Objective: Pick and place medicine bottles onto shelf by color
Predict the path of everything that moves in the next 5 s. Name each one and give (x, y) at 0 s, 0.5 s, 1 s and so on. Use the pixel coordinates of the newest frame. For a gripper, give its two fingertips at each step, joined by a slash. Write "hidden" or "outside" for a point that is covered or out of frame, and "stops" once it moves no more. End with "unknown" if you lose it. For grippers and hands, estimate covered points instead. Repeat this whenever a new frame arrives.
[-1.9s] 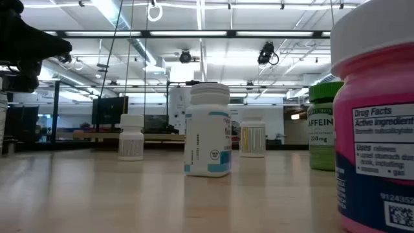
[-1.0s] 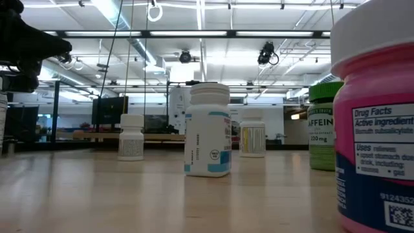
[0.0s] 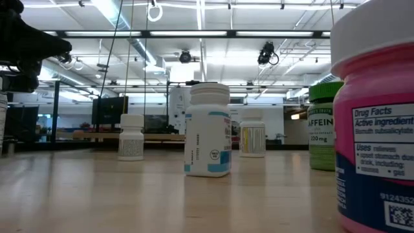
robot's left gripper: (71, 47)/(70, 46) (71, 47)/(70, 46) (71, 48)/(70, 46) (71, 48)/(70, 46) (71, 47)/(70, 46) (71, 40)/(68, 37) outside outside (39, 3)/outside outside (1, 64)/outside

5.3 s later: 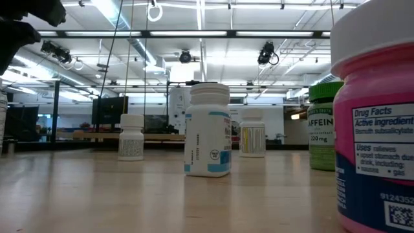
green-labelled bottle with orange tablets pictured: (1, 122) (1, 122) (2, 117) (33, 106) (76, 94) (101, 97) (106, 108) (109, 114) (112, 116) stops
robot's left gripper: outside outside outside (10, 90)/outside (79, 79)/(76, 76) (99, 86)/(103, 84) (107, 103)/(111, 102) (107, 104)/(114, 104) (108, 104)/(116, 104) (112, 78)/(121, 77) (135, 47)/(135, 37)
robot's right gripper: outside outside outside outside outside outside outside (397, 2)/(396, 3) (394, 4)/(392, 5) (394, 3)/(393, 5) outside/(395, 1)

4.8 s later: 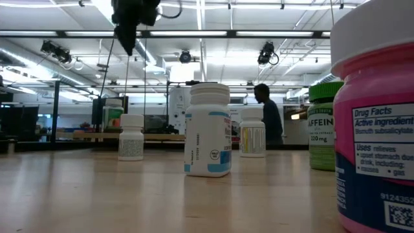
small white bottle: (131, 137) (131, 137) (131, 137) (131, 137) (131, 137) (131, 137) (131, 137) (117, 134) (110, 108) (100, 102) (98, 105)
robot's left gripper: (131, 56)/(133, 49) (133, 57)/(132, 45) (131, 87)/(126, 77) (141, 101)/(137, 90) (142, 112)/(139, 102) (138, 130)/(136, 124) (132, 135)/(130, 132) (116, 133)/(113, 131) (104, 105)/(103, 104) (88, 99)/(89, 98) (87, 105)/(94, 105)
robot's right gripper: (395, 1)/(394, 3) outside outside (368, 4)/(359, 22) (351, 5)/(345, 28) (348, 3)/(342, 25) (347, 4)/(342, 25) (346, 7)/(342, 28) stops

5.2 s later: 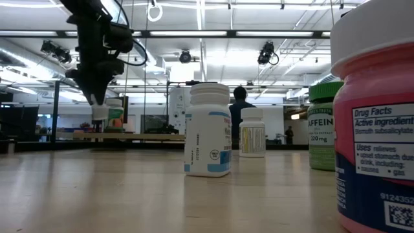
small white bottle: (100, 107) (99, 109) (98, 111) (97, 113) (95, 114) (94, 118) (96, 120) stops
robot's left gripper: (93, 106)/(100, 105) (97, 106)/(97, 106) (85, 112)/(83, 112) (94, 111)/(92, 111) (90, 113)/(88, 113) (90, 117)/(88, 117) (91, 119)/(90, 119) (91, 119)/(90, 119) (91, 109)/(91, 109) (89, 104)/(88, 103) (88, 97)/(84, 98)
robot's right gripper: (346, 10)/(342, 28) (341, 15)/(339, 31) (336, 20)/(336, 35) (332, 26)/(335, 37) (334, 22)/(337, 34) (331, 23)/(336, 31) (331, 23)/(336, 31) (331, 23)/(336, 31) (331, 23)/(336, 31) (331, 24)/(336, 32) (329, 26)/(335, 34)

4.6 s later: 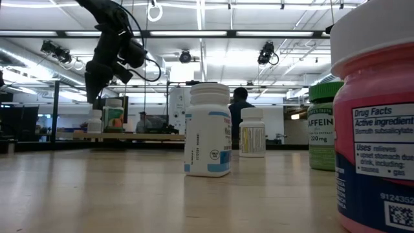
robot's left gripper: (90, 104)/(88, 103) (90, 93)/(87, 94) (106, 81)/(101, 75) (58, 48)/(39, 29) outside outside outside outside outside outside outside
robot's right gripper: (331, 24)/(336, 32) (329, 26)/(335, 34) (329, 29)/(336, 37) (331, 18)/(335, 30) (329, 22)/(332, 37) stops

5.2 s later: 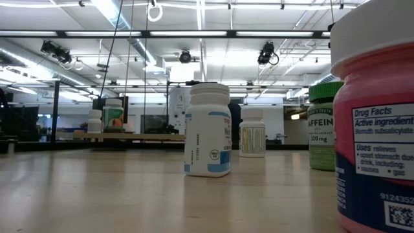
large white bottle: hidden hidden (17, 76) (95, 78) (115, 87) (115, 92) (115, 97) (115, 102) (117, 103) (116, 108) (114, 109)
robot's left gripper: outside outside outside (106, 66)/(103, 59) (118, 76)/(116, 71) (118, 81)/(117, 77) (117, 87)/(116, 84) (115, 92)/(115, 89) (117, 92)/(118, 89) (115, 97)/(119, 95) (113, 98)/(118, 96)
robot's right gripper: (333, 21)/(334, 39) (333, 21)/(334, 39) (336, 21)/(335, 39) (336, 24)/(336, 41) (324, 37)/(330, 48) (321, 40)/(328, 50) stops

